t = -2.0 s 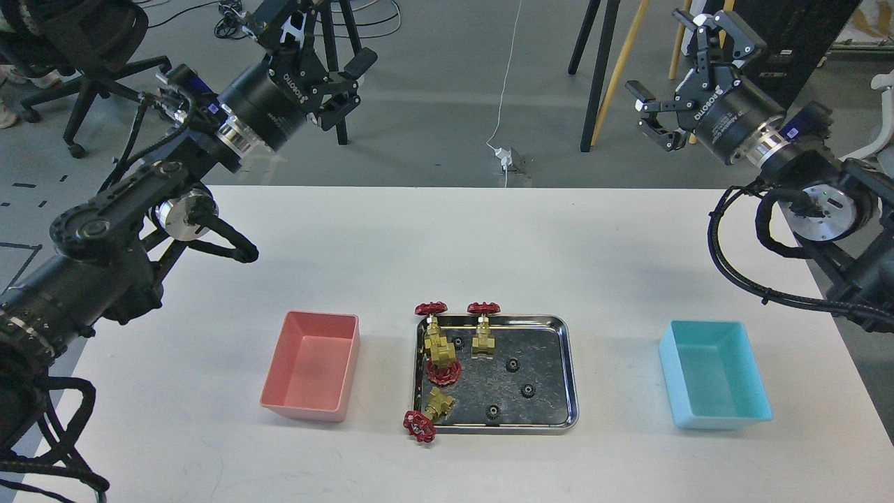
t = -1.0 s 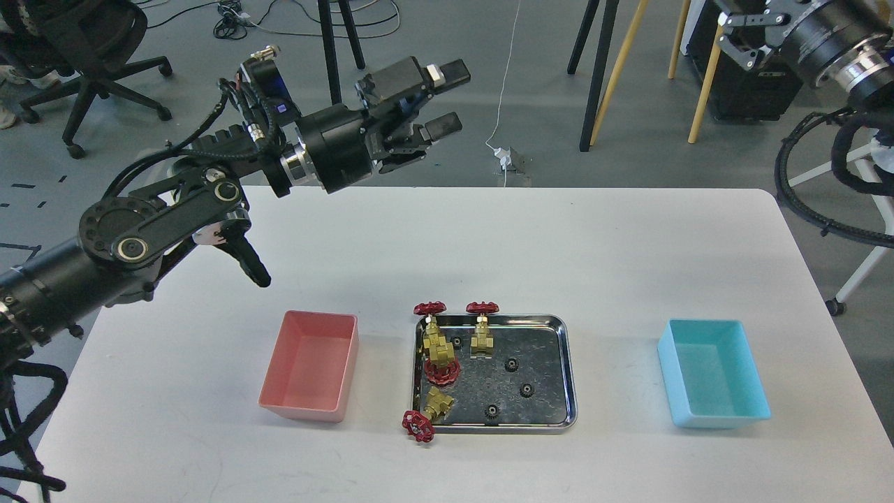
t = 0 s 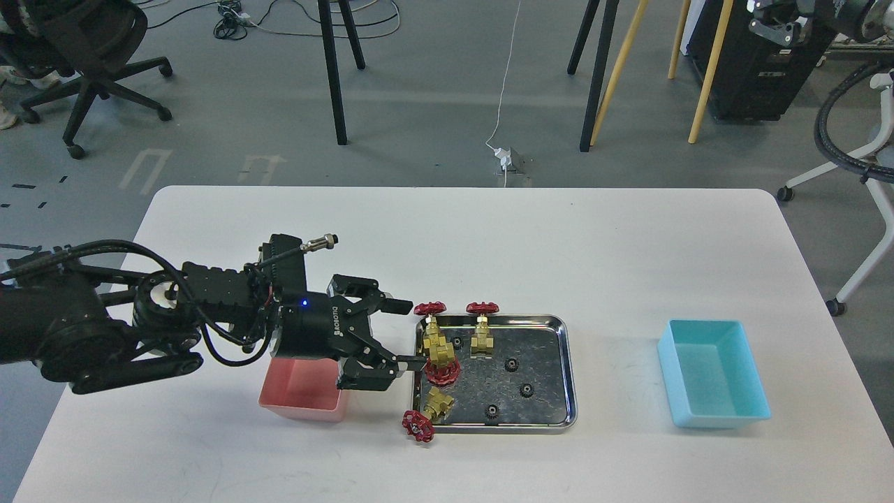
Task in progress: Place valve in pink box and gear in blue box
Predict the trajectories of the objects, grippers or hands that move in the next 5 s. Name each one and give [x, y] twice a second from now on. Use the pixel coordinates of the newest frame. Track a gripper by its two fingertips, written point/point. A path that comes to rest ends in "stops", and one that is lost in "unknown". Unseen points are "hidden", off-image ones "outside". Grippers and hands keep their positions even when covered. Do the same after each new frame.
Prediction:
brass valve with red handwheel: [443, 365] [443, 365] [443, 365] [443, 365] [443, 365] [441, 362] [436, 356] [389, 307] [317, 335] [310, 350] [304, 365]
robot's left gripper: [416, 361]/[402, 311] [423, 354]/[409, 306] [431, 363]/[416, 318] [433, 372]/[420, 332] [436, 367]/[427, 339] [433, 360]/[430, 352] [429, 358]/[427, 350] [373, 302]/[370, 294] [305, 333]/[302, 326] [303, 356]/[298, 345] [301, 361]/[287, 332]
robot's right gripper: outside outside/[753, 8] outside/[750, 27] outside/[753, 39] outside/[752, 51] outside/[754, 60] outside/[753, 64] outside/[747, 68] [781, 3]/[746, 73] [787, 6]/[751, 77] [787, 8]/[751, 78]

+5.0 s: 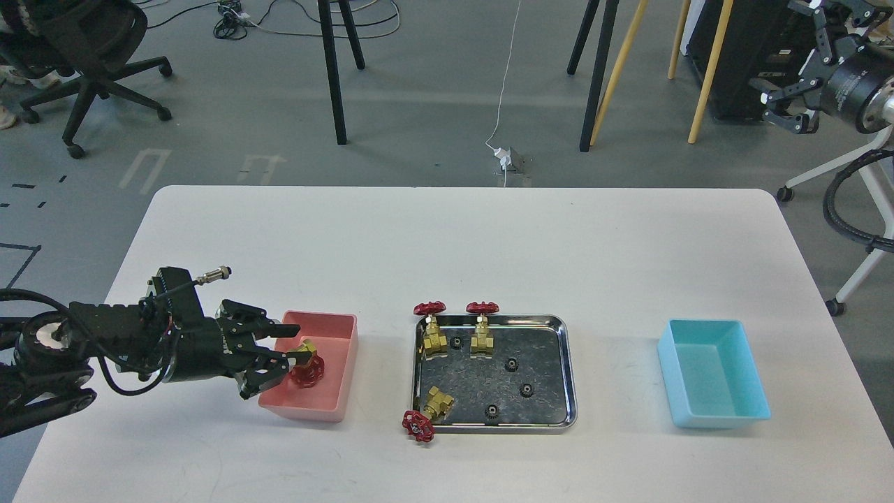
small black gear: [527, 390] [527, 390] [527, 390] [527, 390] [527, 390] [527, 390] [527, 390] [527, 390] [521, 389] [583, 369] [734, 351]
robot's left gripper: [301, 361]/[287, 332] [312, 292]/[287, 260] outside/[276, 41] outside/[346, 39] outside/[351, 56] [310, 19]/[354, 75] [303, 32]/[347, 87] [303, 38]/[347, 92] [303, 44]/[346, 98] [306, 47]/[349, 101] [334, 57]/[377, 110]
robot's right gripper: [787, 7]/[751, 78] [680, 43]/[678, 108] [522, 209]/[571, 212] [520, 347]/[550, 319] [523, 385]/[547, 358] [514, 397]/[538, 369] [509, 398]/[528, 376] [513, 400]/[528, 383] [517, 399]/[525, 390] [555, 346]/[562, 340] [749, 351]/[760, 345]

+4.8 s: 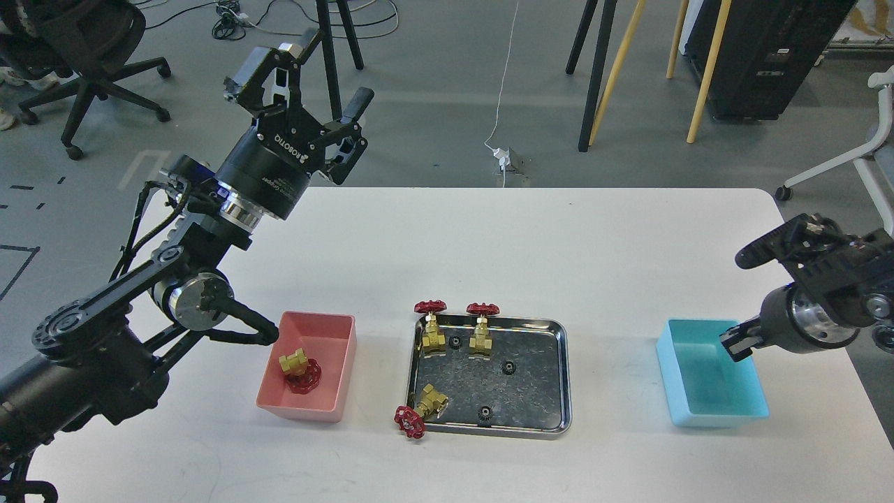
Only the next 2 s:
small black gear: [731, 345] [743, 363] [733, 384] [722, 397] [722, 397]
robot's left gripper: [324, 54]/[367, 107] [340, 65]/[383, 117] [340, 74]/[382, 125] [323, 49]/[362, 102] outside/[350, 49]
robot's right gripper: [710, 335]/[720, 330] [745, 363]/[759, 356] [721, 360]/[753, 346] [661, 110]/[693, 142] outside/[701, 21]

